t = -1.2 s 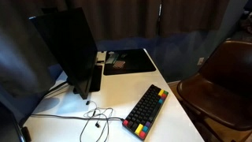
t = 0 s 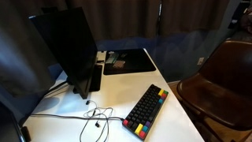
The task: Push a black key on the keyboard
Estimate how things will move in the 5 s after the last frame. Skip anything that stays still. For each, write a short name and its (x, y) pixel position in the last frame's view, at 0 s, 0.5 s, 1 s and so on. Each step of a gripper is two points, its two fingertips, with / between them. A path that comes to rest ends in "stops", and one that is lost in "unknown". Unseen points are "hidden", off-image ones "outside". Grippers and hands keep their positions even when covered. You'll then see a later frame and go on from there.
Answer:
gripper: (233, 26)/(230, 29) (211, 38)/(218, 43) (208, 39)/(215, 45) (198, 46)/(206, 53) (170, 69)/(175, 80) (159, 76)/(163, 88) (157, 77)/(158, 89) (151, 84)/(150, 91) (144, 93)/(144, 93) (141, 94)/(141, 94) (142, 95)/(142, 95)

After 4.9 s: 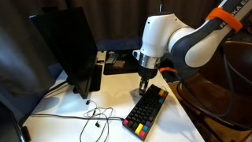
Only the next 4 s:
gripper: (141, 95)/(141, 95) (143, 96)/(142, 96) (143, 97)/(142, 97) (143, 97)/(143, 97) (141, 96)/(141, 96) (139, 89)/(137, 94) (142, 76)/(139, 88) (146, 64)/(143, 75) (150, 57)/(147, 67)

